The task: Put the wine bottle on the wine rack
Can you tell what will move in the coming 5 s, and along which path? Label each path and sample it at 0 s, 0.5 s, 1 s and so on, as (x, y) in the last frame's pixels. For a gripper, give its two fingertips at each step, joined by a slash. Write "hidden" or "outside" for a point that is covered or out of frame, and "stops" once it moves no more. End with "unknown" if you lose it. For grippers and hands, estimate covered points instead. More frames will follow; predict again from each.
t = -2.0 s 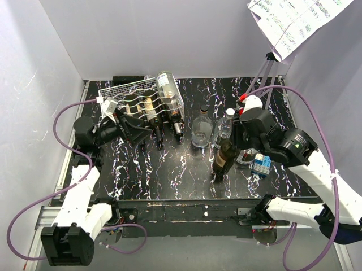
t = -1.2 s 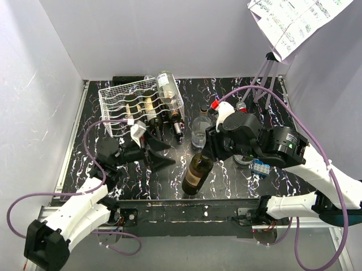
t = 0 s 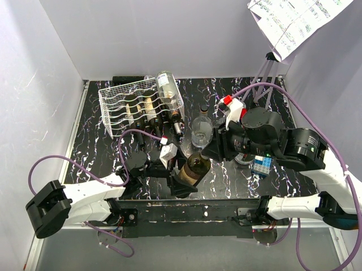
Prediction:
dark wine bottle with tan label: (193, 171) (193, 168) (192, 164) (188, 159) (184, 155) (180, 157) (177, 163) (176, 166) stops
robot's left gripper: (200, 172)/(197, 191) (196, 178)/(195, 193) (191, 169)/(192, 185) (181, 166)/(186, 182) (174, 151)/(180, 169) (167, 146)/(172, 164) (164, 149)/(168, 167) (164, 150)/(167, 168) (163, 152)/(166, 169) stops
robot's right gripper: (202, 151)/(208, 147) (203, 150)/(209, 146) (206, 150)/(217, 142) (209, 145)/(223, 136) (228, 137)/(243, 126) (208, 148)/(222, 131) (198, 174)/(207, 157) (193, 181)/(199, 169) (194, 181)/(198, 174) stops

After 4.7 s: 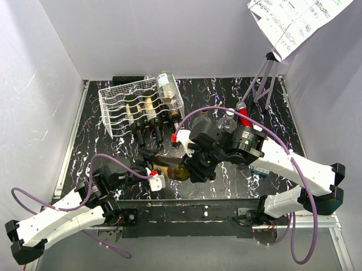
dark wine bottle with tan label: (175, 169) (175, 164) (175, 159) (174, 154) (164, 154) (159, 153) (160, 152) (164, 153) (171, 155) (181, 158) (182, 158)
robot's left gripper: (161, 152)/(164, 169) (158, 146)/(165, 167) (156, 137)/(166, 158) (150, 132)/(164, 151) (124, 137)/(140, 156) (128, 138)/(144, 156) (129, 137)/(146, 155) (134, 138)/(150, 156) (146, 141)/(157, 160) (157, 144)/(165, 164) (157, 142)/(165, 161)
robot's right gripper: (192, 180)/(195, 174) (194, 178)/(197, 171) (200, 173)/(204, 167) (200, 170)/(205, 163) (178, 166)/(182, 160) (180, 162)/(185, 156) (182, 158)/(187, 152) (185, 162)/(190, 156) (196, 166)/(200, 160) (205, 172)/(209, 165) (204, 170)/(208, 163)

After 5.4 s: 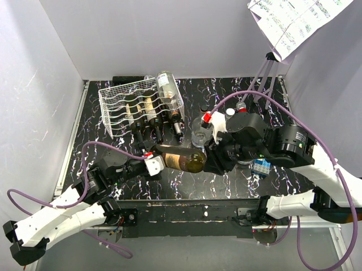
dark wine bottle with tan label: (183, 159) (181, 166) (179, 167) (177, 160) (175, 154) (176, 154) (176, 154) (173, 152) (170, 150) (153, 155) (126, 148)
robot's left gripper: (160, 146)/(167, 165) (173, 157)/(176, 179) (173, 158)/(175, 176) (166, 145)/(169, 162) (163, 135)/(165, 151) (162, 136)/(164, 151) (162, 136)/(164, 151) (156, 130)/(163, 149) (135, 131)/(150, 149) (81, 125)/(104, 140) (97, 139)/(115, 153)
robot's right gripper: (203, 169)/(208, 163) (198, 176)/(202, 170) (196, 174)/(201, 168) (184, 185)/(191, 171) (185, 180)/(196, 164) (183, 177)/(193, 164) (188, 172)/(193, 166) (191, 171)/(196, 165) (202, 167)/(208, 161) (170, 174)/(176, 169) (135, 167)/(142, 163)

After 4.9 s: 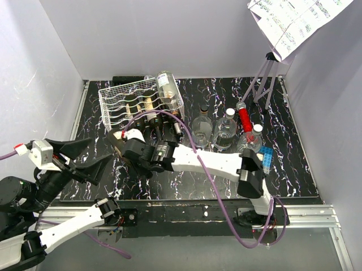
dark wine bottle with tan label: (127, 148) (124, 145) (125, 141) (125, 138) (123, 133) (120, 129) (118, 126) (118, 126) (117, 127) stops
robot's left gripper: (96, 138)/(114, 153) (101, 140)/(118, 155) (108, 141)/(125, 156) (115, 143)/(131, 159) (126, 145)/(142, 158) (128, 146)/(144, 158) (129, 147)/(147, 150) (136, 138)/(155, 139) (125, 133)/(143, 134) (120, 133)/(138, 134) (117, 135)/(135, 136)
robot's right gripper: (138, 169)/(144, 165) (134, 164)/(141, 161) (136, 161)/(143, 158) (132, 153)/(138, 151) (129, 147)/(135, 145) (128, 145)/(133, 143) (127, 142)/(132, 140) (125, 143)/(131, 140) (117, 147)/(127, 141) (114, 150)/(124, 143) (120, 160)/(131, 153)

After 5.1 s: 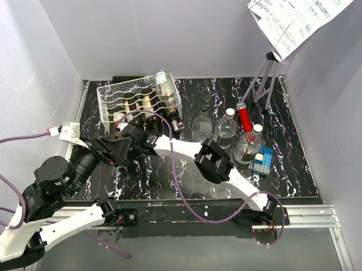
dark wine bottle with tan label: (118, 130) (118, 130) (118, 130) (118, 130) (118, 130) (118, 129) (118, 128) (116, 122) (116, 119) (116, 117) (116, 115)
robot's left gripper: (114, 135)/(132, 137) (115, 141)/(132, 141) (131, 148)/(143, 147) (118, 150)/(137, 146) (114, 150)/(127, 146) (117, 155)/(127, 151) (123, 157)/(126, 155) (121, 151)/(124, 150) (119, 145)/(123, 143) (118, 140)/(122, 139) (107, 138)/(123, 130)
robot's right gripper: (118, 162)/(129, 155) (129, 162)/(137, 157) (159, 159)/(159, 159) (180, 155)/(180, 155) (187, 154)/(188, 154) (192, 149)/(192, 149) (194, 149)/(195, 149) (195, 148)/(195, 148) (195, 149)/(195, 149) (196, 149)/(197, 149) (197, 152)/(201, 151)

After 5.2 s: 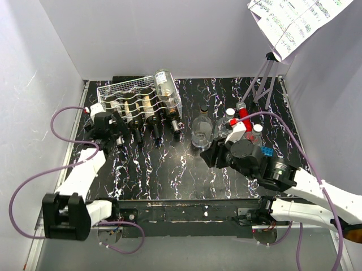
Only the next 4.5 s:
clear glass bottle with black cap: (201, 129) (201, 129) (201, 129) (201, 129) (201, 129) (193, 138) (175, 150) (168, 152) (172, 157) (174, 160)
robot's left gripper: (106, 135)/(123, 126) (125, 119)/(141, 119) (130, 127)/(145, 130) (127, 130)/(143, 133) (126, 134)/(142, 136) (128, 142)/(144, 143) (135, 155)/(148, 153) (138, 158)/(150, 153) (146, 163)/(158, 158) (152, 163)/(164, 158)
robot's right gripper: (202, 152)/(212, 150) (221, 129)/(239, 126) (196, 119)/(214, 114) (196, 111)/(209, 109) (199, 112)/(206, 111) (192, 123)/(200, 122) (169, 134)/(176, 132) (168, 137)/(175, 136) (182, 147)/(189, 148) (191, 169)/(192, 169)

